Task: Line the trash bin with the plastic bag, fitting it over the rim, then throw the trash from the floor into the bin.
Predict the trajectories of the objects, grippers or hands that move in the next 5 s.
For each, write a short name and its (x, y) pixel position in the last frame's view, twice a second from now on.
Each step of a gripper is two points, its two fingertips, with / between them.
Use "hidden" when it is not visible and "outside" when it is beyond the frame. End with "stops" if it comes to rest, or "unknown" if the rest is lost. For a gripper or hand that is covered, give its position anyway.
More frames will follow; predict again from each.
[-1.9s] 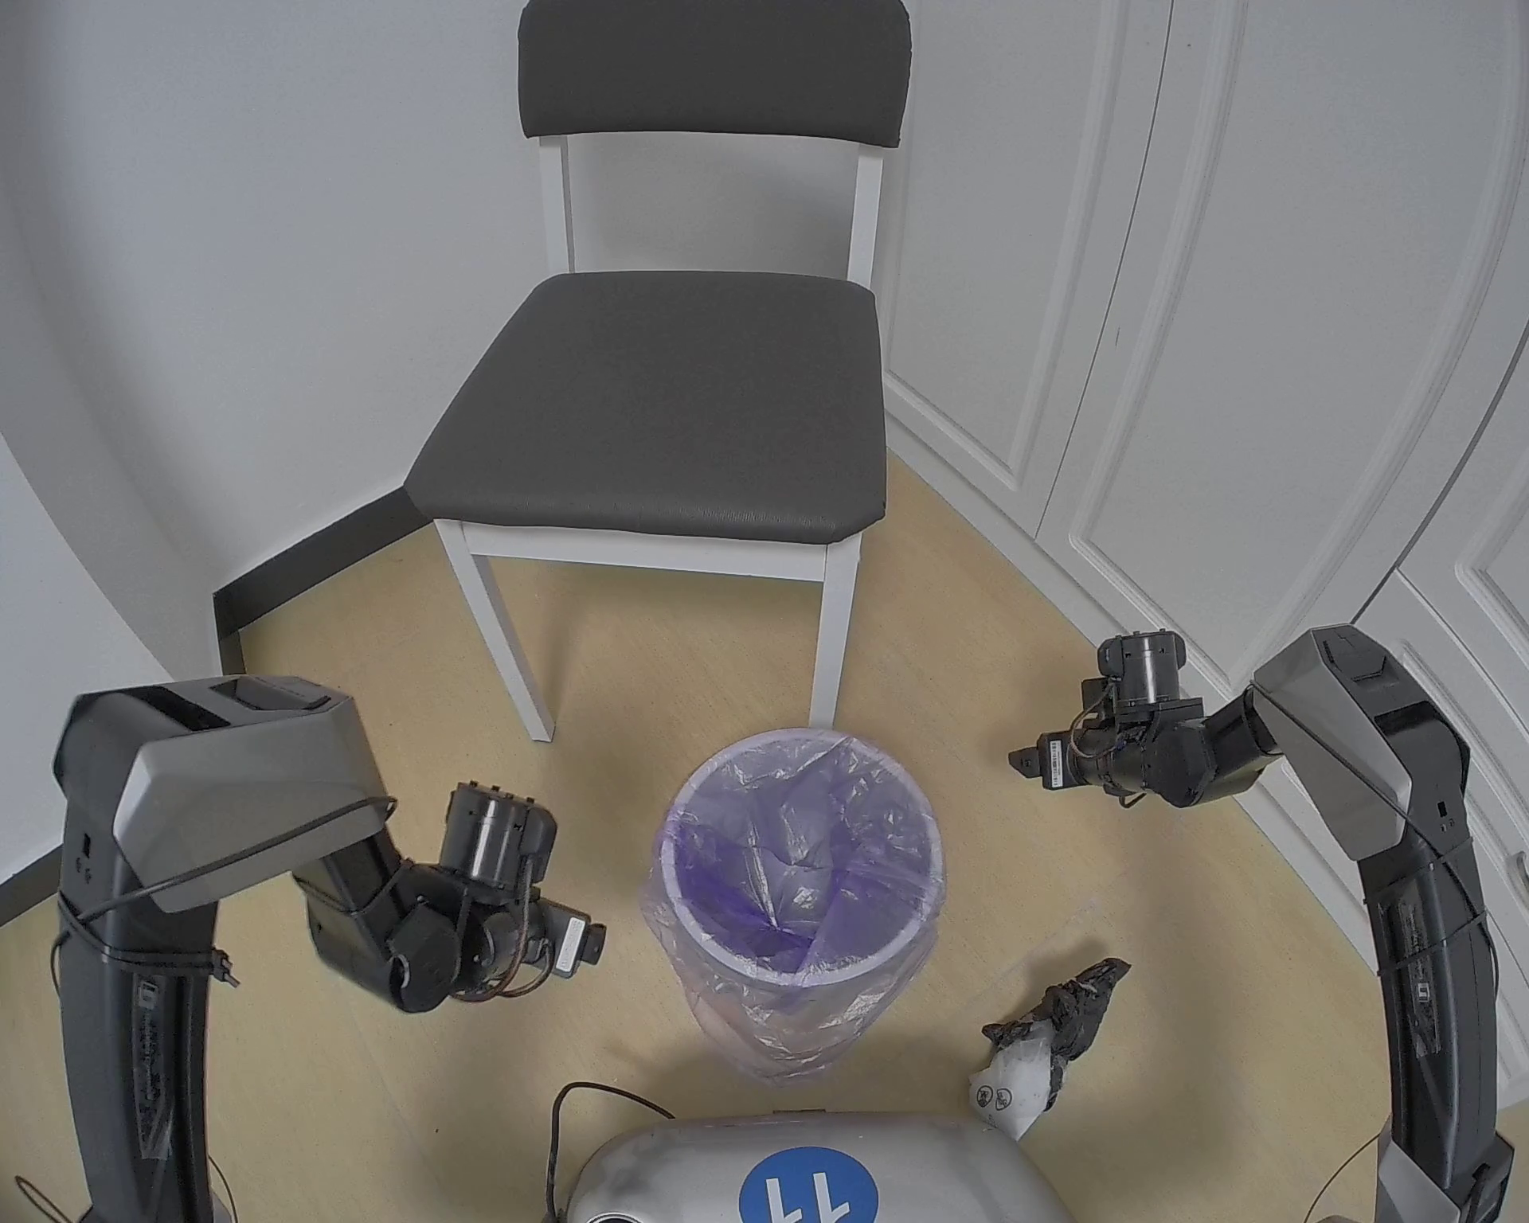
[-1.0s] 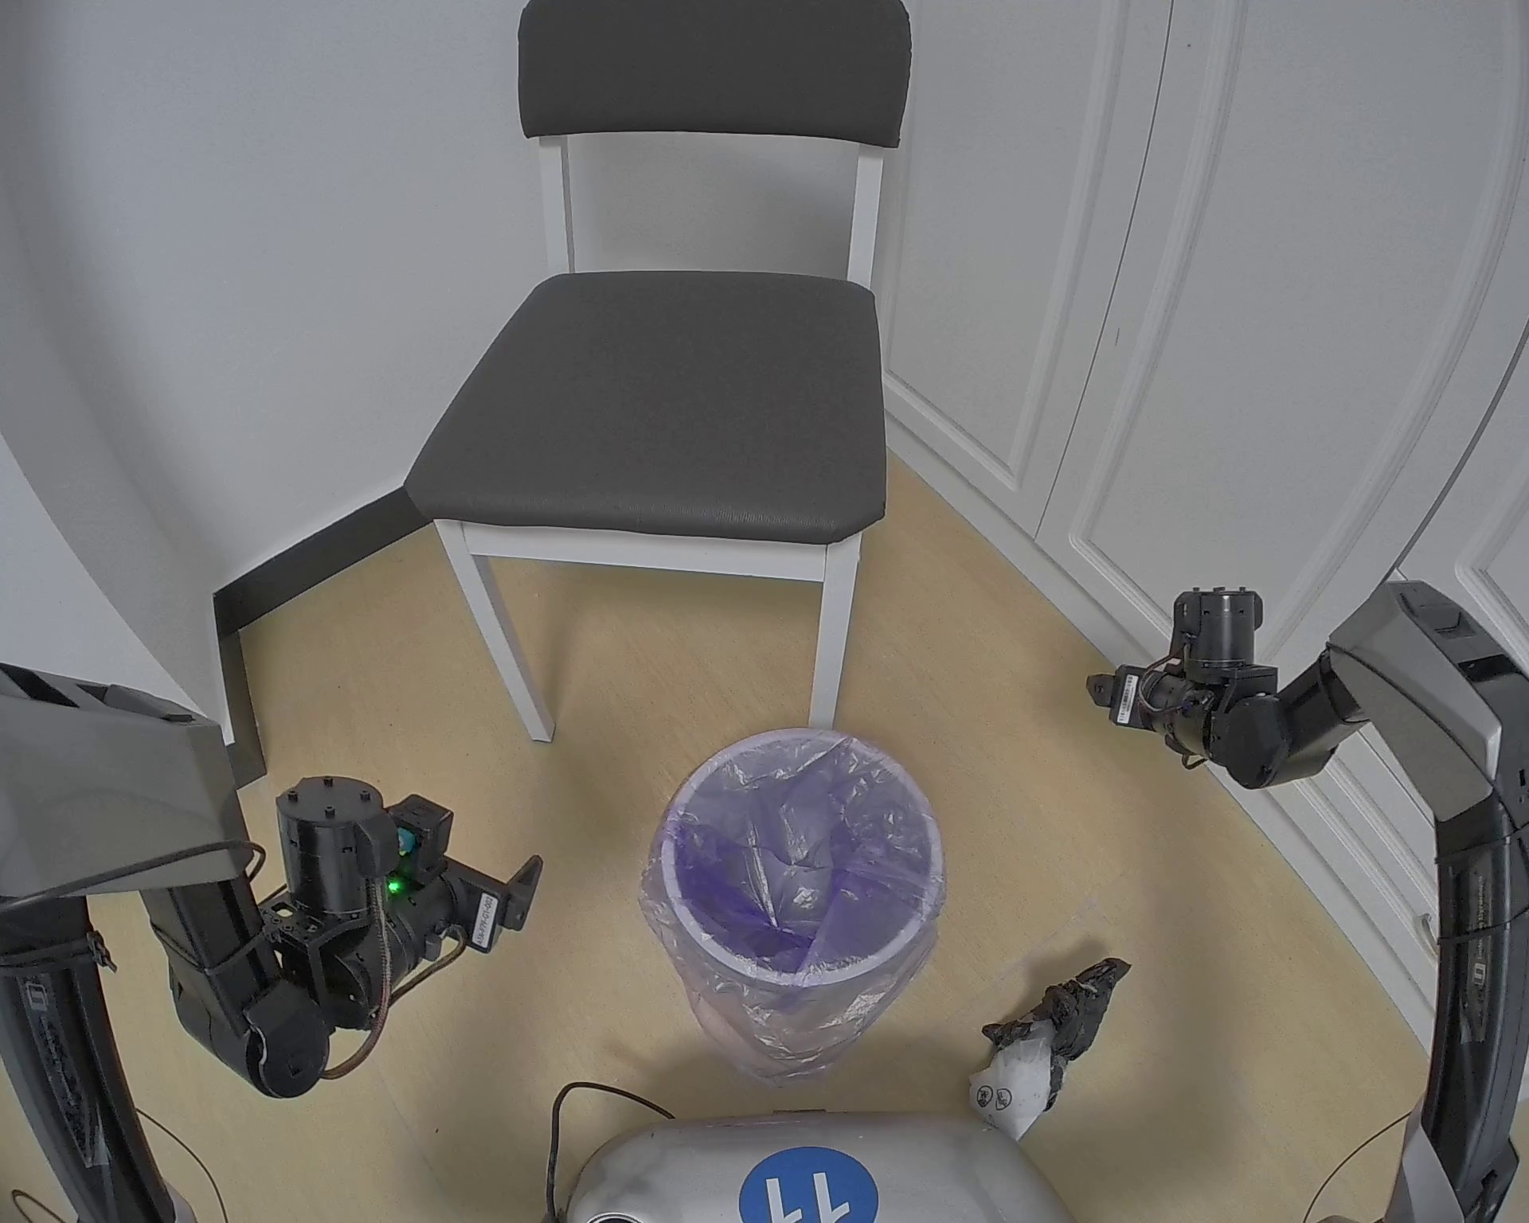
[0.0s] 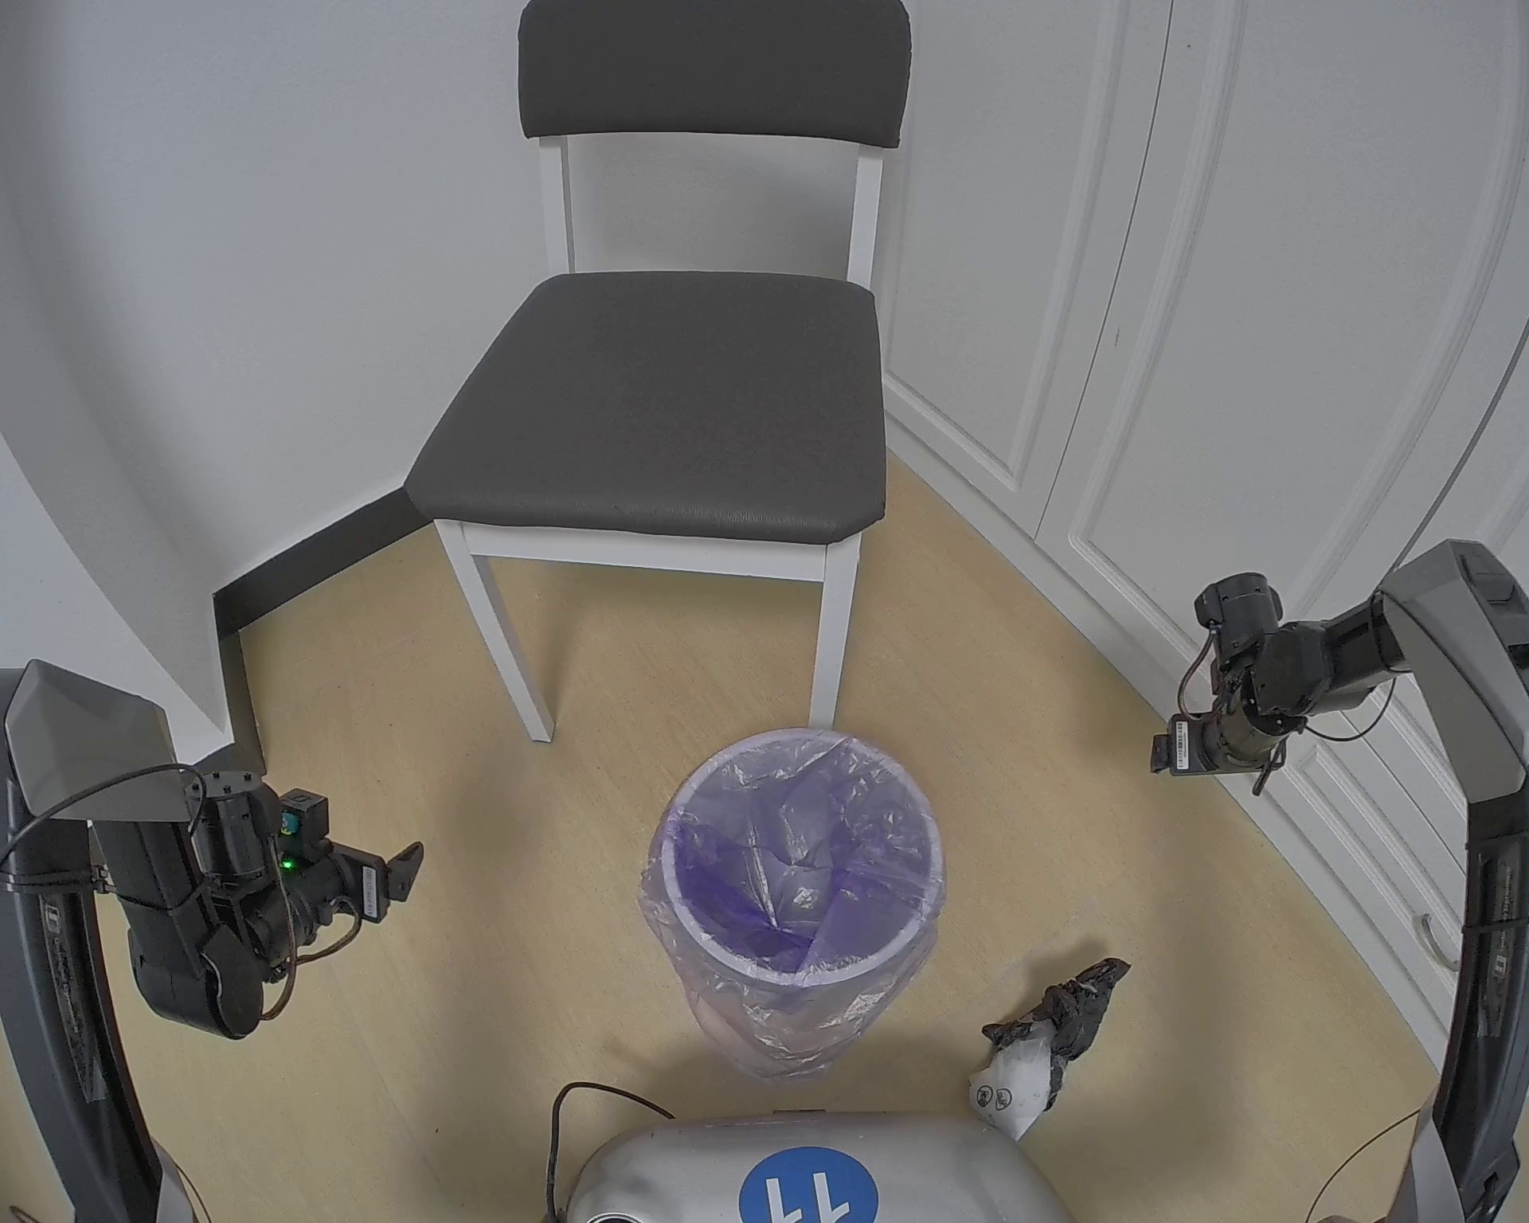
crumpled black and white trash: (1044, 1046) (1039, 1006) (1035, 965) (1029, 919) (1025, 896) (1022, 897) (1006, 903) (996, 893) stops
purple trash bin: (798, 879) (796, 836) (794, 793) (793, 744) (791, 721) stops
translucent plastic bin liner: (793, 898) (791, 854) (789, 810) (788, 761) (786, 738) stops
robot's left gripper: (322, 821)/(417, 850) (365, 853)/(458, 884) (345, 873)/(435, 901) (339, 851)/(430, 875) (309, 796)/(402, 817) (307, 848)/(402, 861) (314, 863)/(409, 874) (325, 879)/(420, 891) (323, 880)/(418, 892) (327, 879)/(423, 892) (338, 887)/(434, 902)
robot's right gripper: (1160, 766)/(1248, 762) (1112, 831)/(1196, 832) (1110, 822)/(1193, 825) (1085, 743)/(1166, 752) (1088, 688)/(1163, 718) (1075, 778)/(1151, 796) (1023, 849)/(1099, 861) (994, 838)/(1069, 853) (981, 827)/(1056, 843) (961, 856)/(1038, 856) (969, 867)/(1007, 867)

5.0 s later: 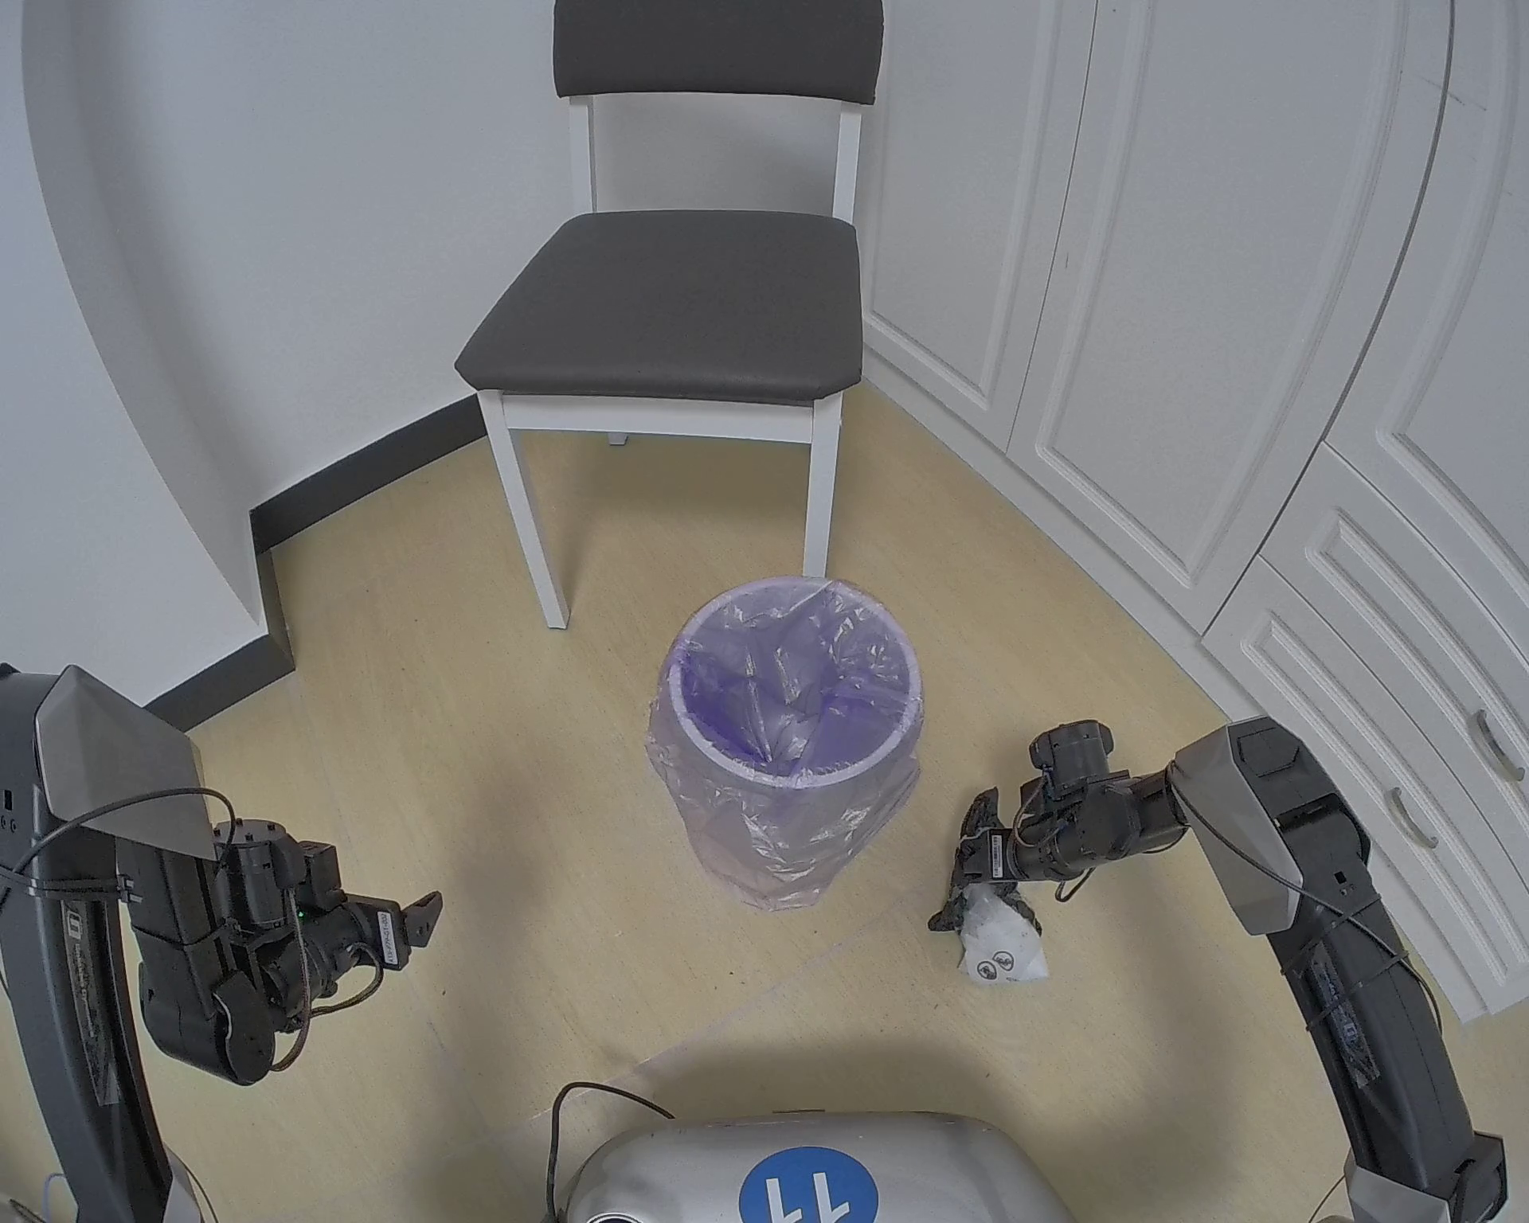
crumpled black and white trash: (989, 893) (989, 850) (1017, 749) (921, 675) (815, 643) (765, 644) (780, 651) (815, 650) (815, 666) (831, 697) (810, 693)
robot's left gripper: (338, 887)/(434, 902) (337, 892)/(433, 906) (329, 884)/(425, 898) (294, 868)/(397, 880) (256, 832)/(360, 839) (242, 810)/(346, 815) stops
robot's right gripper: (969, 867)/(1007, 867) (1000, 825)/(1006, 825) (1037, 734)/(1044, 733) (945, 612)/(955, 609) (814, 604)/(823, 605) (793, 609)/(800, 610) (802, 687)/(808, 688) (841, 637)/(847, 639) (837, 649)/(843, 650) (800, 656)/(883, 673) (799, 629)/(884, 648)

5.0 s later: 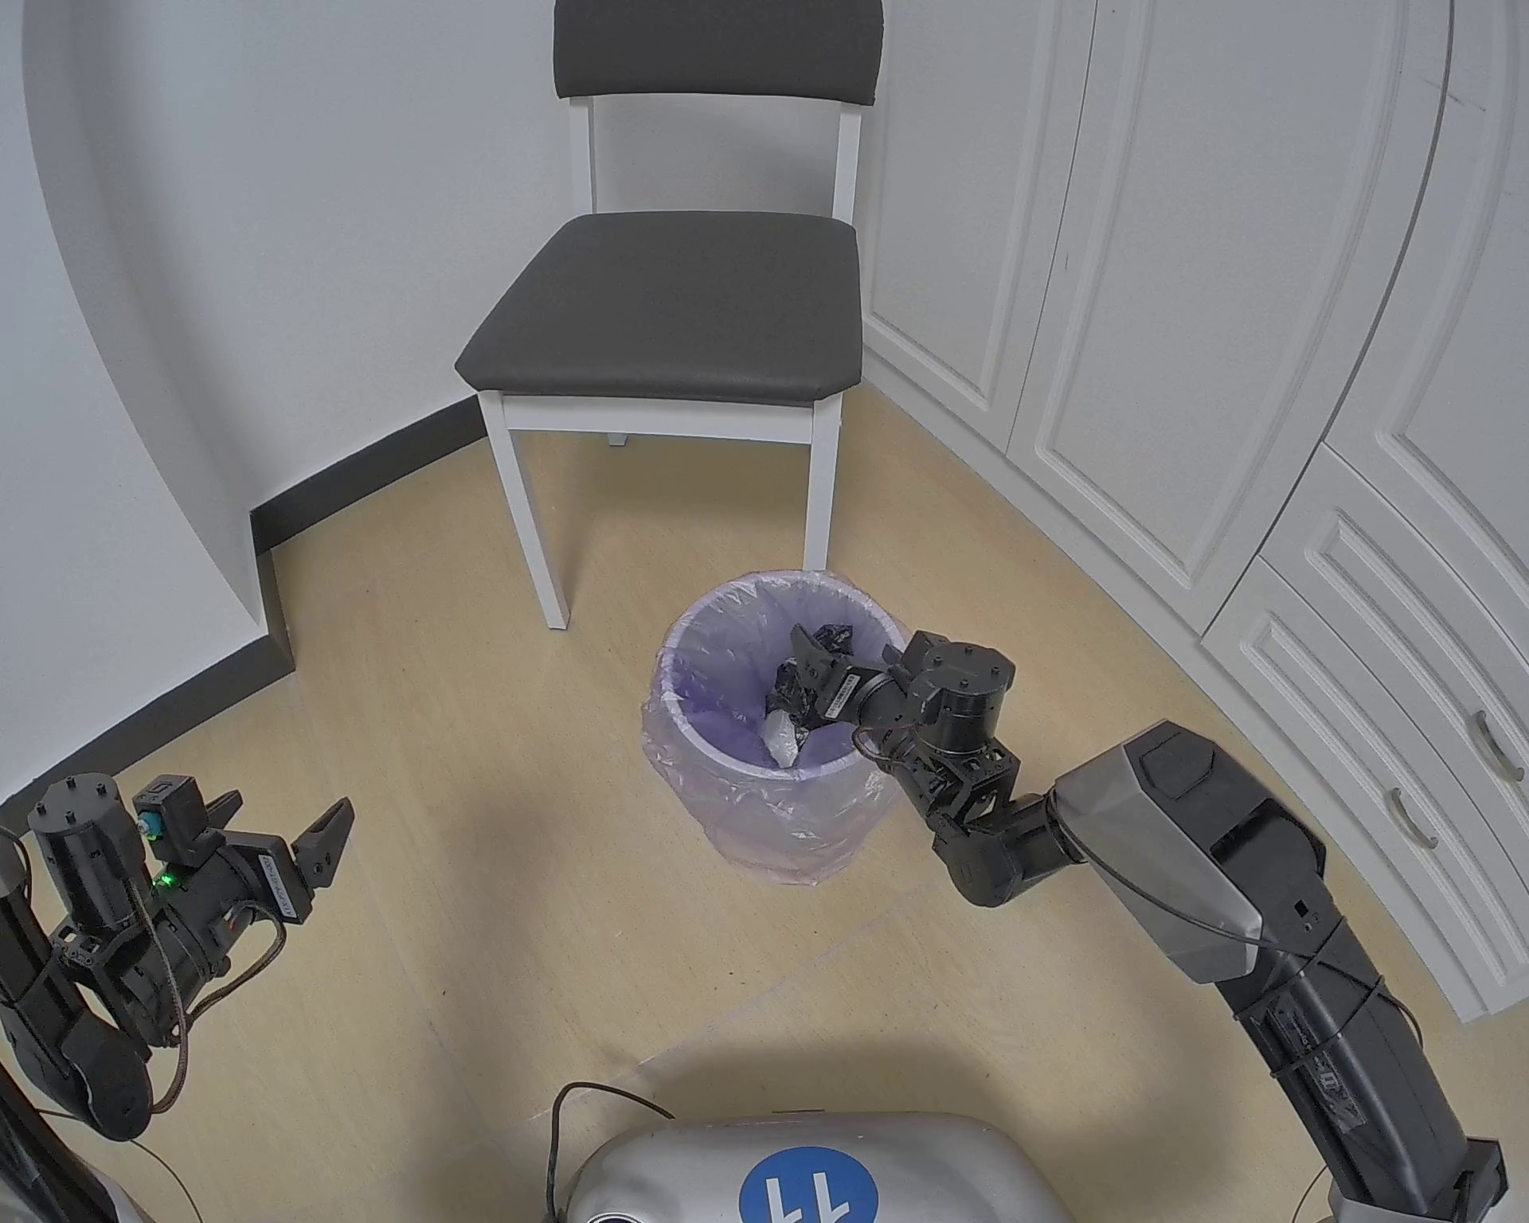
robot's left gripper: (239, 803)/(344, 810) (246, 803)/(353, 812) (176, 714)/(297, 731) (25, 669)/(145, 678) outside outside outside/(89, 993) (54, 1017)/(163, 1070) (50, 1029)/(155, 1069) (73, 1033)/(181, 1089) (69, 1031)/(180, 1087)
robot's right gripper: (799, 629)/(884, 648) (840, 692)/(934, 695) (1071, 671)/(1166, 667) (1351, 477)/(1422, 521) outside outside (1466, 996)/(1524, 976) (1447, 1016)/(1514, 976) (1431, 1034)/(1513, 972) (1419, 1045)/(1501, 990) (1420, 1044)/(1502, 989)

